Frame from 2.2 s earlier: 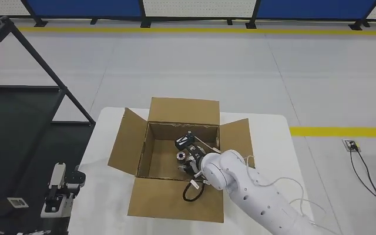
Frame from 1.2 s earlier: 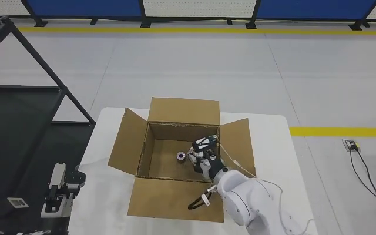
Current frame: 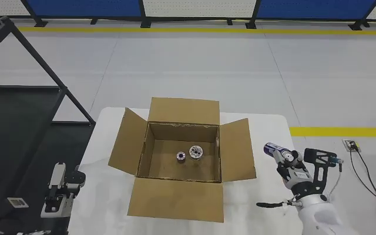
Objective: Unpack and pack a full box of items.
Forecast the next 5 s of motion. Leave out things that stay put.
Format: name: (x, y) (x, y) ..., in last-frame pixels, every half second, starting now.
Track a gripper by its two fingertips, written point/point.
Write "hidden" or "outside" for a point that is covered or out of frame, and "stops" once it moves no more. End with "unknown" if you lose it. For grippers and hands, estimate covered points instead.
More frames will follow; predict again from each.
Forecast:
purple spray can: (279, 152) (277, 160) (273, 160) stops
robot's right gripper: (276, 150)/(286, 152) (276, 155)/(286, 158) (272, 154)/(282, 156) (269, 155)/(279, 157) (261, 148)/(294, 157) (258, 138)/(300, 144) (185, 157)/(218, 132) (172, 161)/(198, 138) (180, 162)/(203, 140) (187, 158)/(200, 146) (185, 158)/(200, 144)

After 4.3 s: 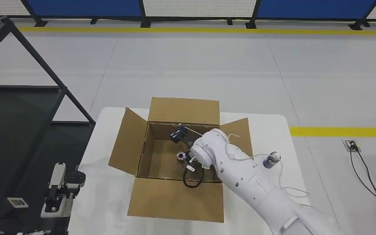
large silver cylindrical part: hidden hidden hidden (190, 148) (191, 147) (222, 147) (258, 166) (270, 180) (271, 182) (273, 180) (274, 180)
robot's right gripper: (183, 161)/(202, 144) (185, 159)/(201, 145) (186, 160)/(201, 146) (184, 152)/(195, 144) (186, 152)/(198, 141) (217, 151)/(233, 143) (259, 163)/(276, 161) (266, 185)/(281, 184) (267, 180)/(282, 182) stops

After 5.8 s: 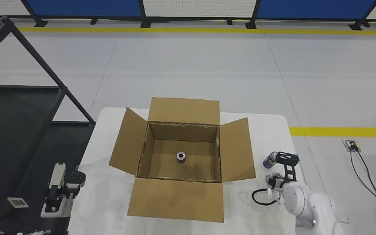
small silver cylindrical part: (181, 157) (181, 157) (181, 157) (181, 157) (181, 157) (181, 157) hidden hidden hidden (175, 145) (189, 139)
robot's left gripper: (75, 173)/(59, 165) (75, 173)/(58, 165) (75, 173)/(59, 165) (75, 173)/(59, 165) (75, 173)/(57, 164) (45, 176)/(16, 167) stops
robot's right gripper: (267, 176)/(285, 181) (265, 174)/(288, 179) (273, 169)/(292, 175) (272, 160)/(273, 160) (214, 149)/(214, 149) (172, 141)/(182, 135) (170, 156)/(190, 142) (172, 161)/(188, 149) (176, 159)/(184, 153) (170, 147)/(176, 143) (183, 140)/(190, 136)

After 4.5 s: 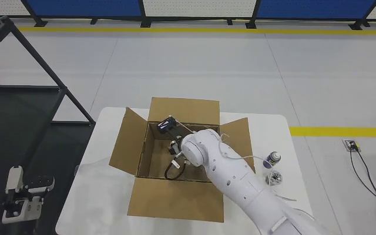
small silver cylindrical part: (175, 145) (189, 139) (213, 155) (237, 170) (260, 186) (258, 186) (257, 186) hidden hidden hidden hidden
robot's right gripper: (170, 147)/(176, 143) (183, 140)/(190, 136) (249, 139)/(257, 138) (263, 172)/(270, 171) (259, 184)/(266, 183) (257, 183)/(264, 183) (254, 185)/(261, 185) (246, 185)/(267, 184) (237, 177)/(266, 176) (231, 165)/(232, 165) (227, 163)/(228, 163)

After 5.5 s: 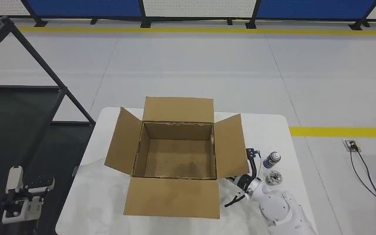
robot's right gripper: (215, 161)/(215, 161) (211, 159)/(211, 159) (235, 165)/(245, 163) (232, 171)/(257, 165) (255, 172)/(289, 167) (253, 195)/(283, 178) (248, 201)/(275, 184) (244, 195)/(268, 180) (254, 180)/(259, 178) (259, 156)/(265, 153) (206, 154)/(213, 148)

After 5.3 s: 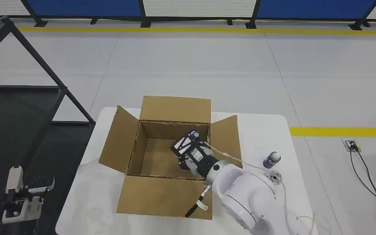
robot's right gripper: (174, 146)/(180, 140) (155, 136)/(161, 131) (158, 138)/(164, 133) (164, 148)/(169, 144) (162, 146)/(168, 143) (164, 146)/(169, 143) (160, 149)/(175, 142) (152, 149)/(180, 136) (147, 145)/(175, 131) (147, 146)/(177, 130) (182, 143)/(219, 131)

